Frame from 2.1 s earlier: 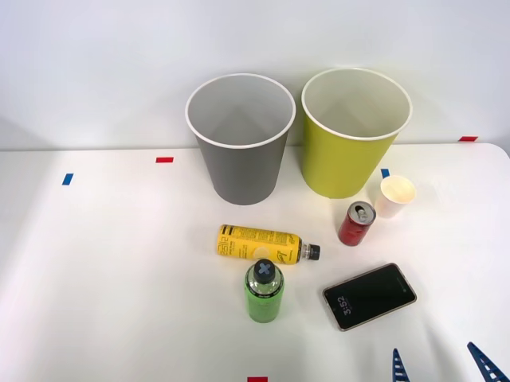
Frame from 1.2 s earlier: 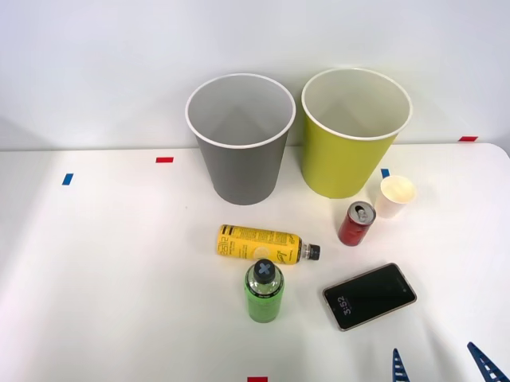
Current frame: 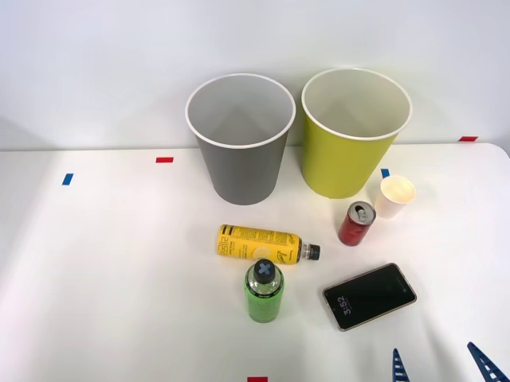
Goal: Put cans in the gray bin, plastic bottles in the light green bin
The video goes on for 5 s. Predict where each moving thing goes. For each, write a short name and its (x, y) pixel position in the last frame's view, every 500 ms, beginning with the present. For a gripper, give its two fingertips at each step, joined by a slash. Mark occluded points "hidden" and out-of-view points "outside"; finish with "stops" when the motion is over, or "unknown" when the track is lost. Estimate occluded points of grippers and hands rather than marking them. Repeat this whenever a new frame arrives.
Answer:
robot's right gripper: (399, 353)/(469, 348) (399, 353)/(469, 348) (399, 353)/(469, 348) (399, 353)/(469, 348) (399, 353)/(469, 348) (399, 353)/(469, 348) (398, 333)/(466, 326) (393, 298)/(458, 293) (378, 265)/(436, 261) (356, 237)/(408, 233) (340, 225)/(389, 216)

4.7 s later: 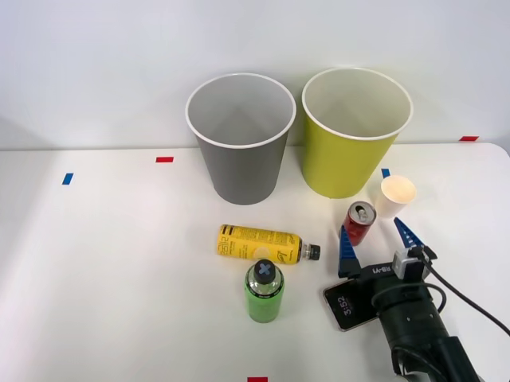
red soda can: (357, 224) (357, 224) (357, 224) (357, 224) (357, 224) (357, 224) (358, 206) (359, 189) (334, 155) (297, 113) (259, 72)
robot's right gripper: (346, 229)/(396, 222) (338, 222)/(386, 212) (338, 219)/(385, 208) (334, 219)/(381, 207) (345, 214)/(366, 208) (351, 212)/(355, 211) (350, 204)/(354, 203) (352, 178)/(356, 177) (332, 146)/(335, 144) (293, 82)/(297, 80) (248, 46)/(252, 44)

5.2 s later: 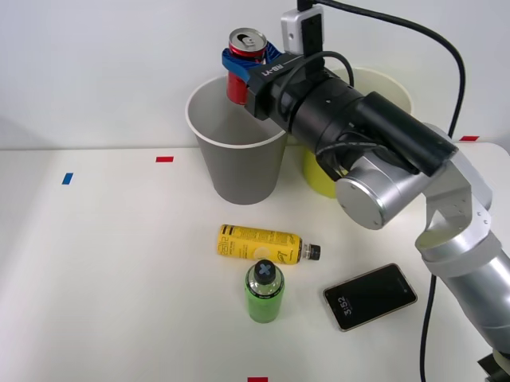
red soda can: (245, 66) (233, 66) hidden hidden hidden hidden hidden hidden hidden hidden hidden
robot's right gripper: (234, 46)/(238, 45) (218, 50)/(229, 45) (206, 59)/(256, 34) (242, 79)/(294, 46) (306, 133)/(357, 104) (380, 186)/(433, 170) (434, 218)/(485, 224) (447, 244)/(499, 261) (434, 253)/(492, 267) (408, 270)/(472, 270) (405, 318)/(477, 313)

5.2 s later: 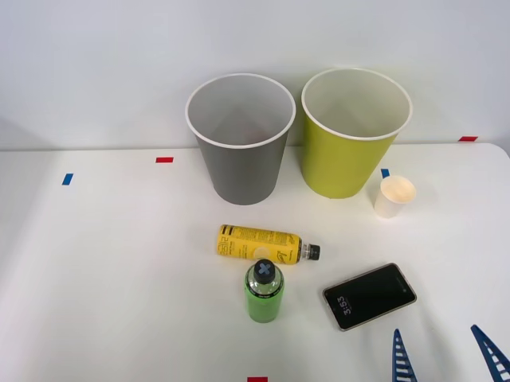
robot's right gripper: (400, 335)/(472, 332) (377, 362)/(446, 354) (372, 366)/(441, 358) stops

